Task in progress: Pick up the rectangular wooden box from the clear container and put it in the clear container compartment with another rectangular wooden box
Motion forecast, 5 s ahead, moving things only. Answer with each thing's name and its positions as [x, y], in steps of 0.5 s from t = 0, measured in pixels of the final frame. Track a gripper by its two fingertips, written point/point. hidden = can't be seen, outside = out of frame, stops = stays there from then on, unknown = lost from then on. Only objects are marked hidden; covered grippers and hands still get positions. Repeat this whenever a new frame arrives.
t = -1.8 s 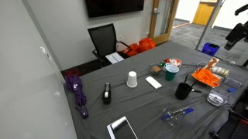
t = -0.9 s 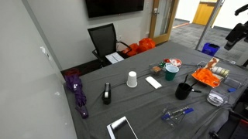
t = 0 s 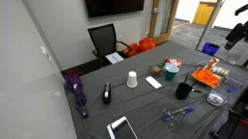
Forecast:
gripper: [245, 41]/[227, 48] [245, 41]/[227, 48] [225, 47]/[205, 47] [200, 49]/[184, 43] [190, 46]/[176, 39] [189, 46]/[176, 39] [186, 48]/[173, 41] [178, 52]/[167, 47] [169, 57]/[159, 52] [164, 60]/[155, 54] [163, 62]/[155, 56]

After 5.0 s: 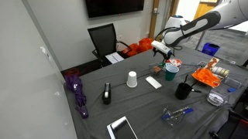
brown rectangular wooden box: [157, 69] [157, 69] [157, 69] [156, 69] [155, 69] [155, 68] [153, 67] [153, 66] stops
gripper: [163, 62]/[155, 56] [163, 62]/[155, 56] [162, 67]/[155, 61] [160, 70]/[153, 64] [157, 69]/[153, 66] [157, 67]/[155, 66] [157, 67]/[155, 66] [159, 68]/[153, 64] [161, 67]/[154, 62] [158, 65]/[151, 60] [155, 66]/[149, 61]

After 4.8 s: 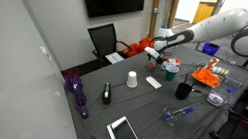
brown rectangular wooden box: [152, 65] [151, 65] [151, 64] [154, 61] [161, 55] [168, 49] [183, 45] [198, 48] [202, 50] [209, 53] [212, 56]
gripper: [156, 66]/[149, 61] [154, 67]/[149, 62] [153, 66]/[149, 63] [153, 65]/[150, 62] [157, 61]/[152, 58] [164, 54]/[158, 52] [187, 45]/[180, 44] [205, 48]/[197, 49] [205, 49]/[197, 49] [213, 54]/[204, 54] [218, 57]/[210, 58]

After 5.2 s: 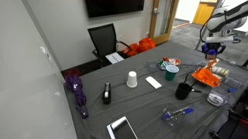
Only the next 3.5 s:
brown rectangular wooden box: [210, 57] [205, 60] [205, 62] [204, 64] [204, 66] stops
gripper: [214, 58]/[206, 57] [208, 61]/[200, 59] [208, 63]/[201, 62] [208, 65]/[201, 64] [207, 65]/[200, 64] [208, 65]/[199, 64] [210, 62]/[198, 61] [216, 56]/[204, 56]

